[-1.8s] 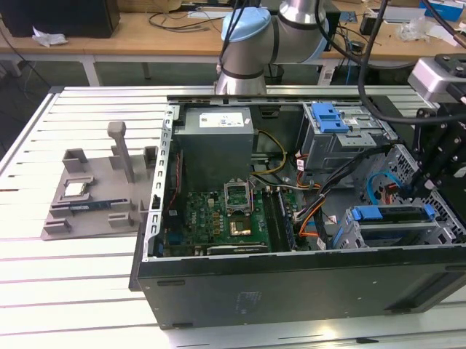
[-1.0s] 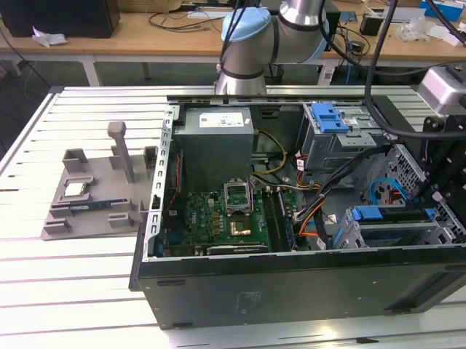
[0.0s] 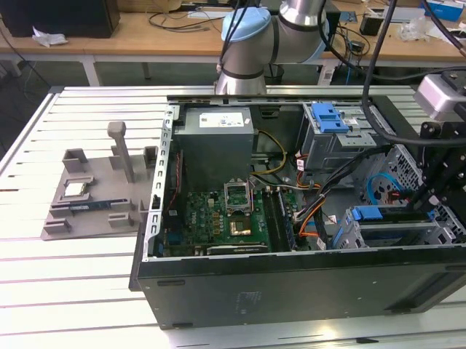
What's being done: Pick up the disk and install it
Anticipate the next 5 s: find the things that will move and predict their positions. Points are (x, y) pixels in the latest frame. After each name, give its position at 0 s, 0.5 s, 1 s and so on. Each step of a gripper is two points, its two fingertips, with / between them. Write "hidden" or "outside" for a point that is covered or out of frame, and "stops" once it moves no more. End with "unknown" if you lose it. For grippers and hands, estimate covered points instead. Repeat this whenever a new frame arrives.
gripper: (419, 203)/(422, 207) (413, 198)/(416, 202) (412, 198)/(415, 202) (410, 197)/(413, 201) (411, 198)/(413, 202) stops

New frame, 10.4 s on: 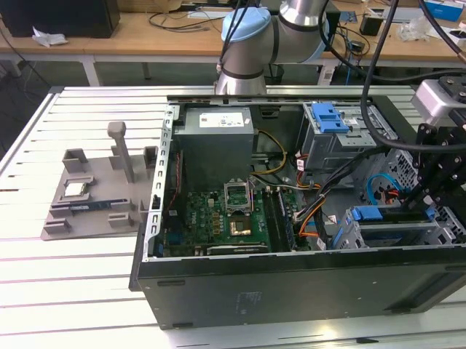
gripper: (415, 203)/(417, 207) (416, 201)/(419, 205) (417, 203)/(419, 207) (416, 203)/(419, 207) (416, 202)/(419, 206) (416, 201)/(418, 205) (415, 201)/(418, 205) (414, 203)/(416, 207) (412, 205)/(414, 209) (411, 202)/(416, 210) (419, 190)/(423, 198)

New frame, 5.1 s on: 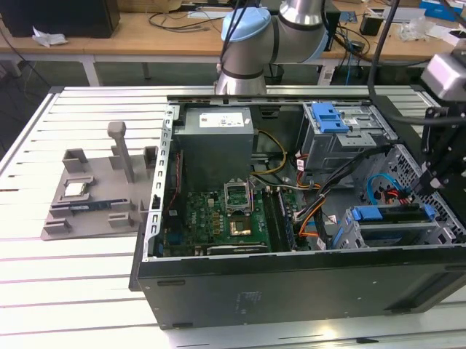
gripper: (422, 189)/(424, 193) (426, 186)/(426, 186) (426, 186)/(426, 186) (423, 180)/(430, 192) (417, 178)/(427, 194) (413, 183)/(424, 199) (404, 188)/(416, 204) (404, 188)/(415, 205) (409, 196)/(409, 197) (409, 196)/(409, 197) (406, 200)/(407, 200)

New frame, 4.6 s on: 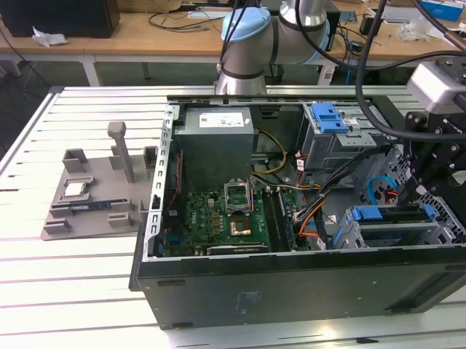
black power connector with colored wires: (401, 199) (398, 203) (397, 207) (398, 211) (397, 211) stops
gripper: (409, 197)/(409, 197) (406, 200)/(406, 201) (408, 205)/(408, 205) (407, 208)/(408, 209) (406, 210)/(406, 210) (405, 210)/(405, 210) (404, 210)/(404, 210) stops

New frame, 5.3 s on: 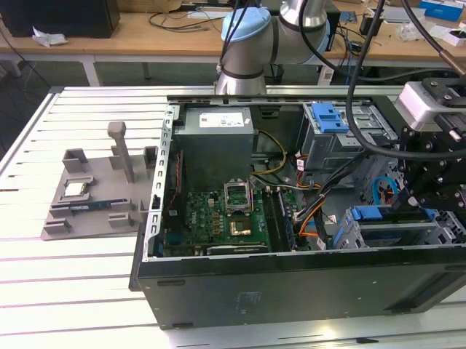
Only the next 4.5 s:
black power connector with colored wires: (392, 209) (391, 207) (389, 205) (389, 205) (389, 206) (389, 206) (390, 205) (393, 202) (396, 198) (401, 191)
gripper: (402, 206)/(402, 207) (401, 205)/(401, 206) (398, 201)/(399, 201) (398, 201)/(398, 202) (398, 203)/(398, 203) (397, 204)/(397, 204) (397, 204)/(397, 205) (396, 203)/(399, 207) (404, 192)/(407, 196) (409, 185)/(411, 189)

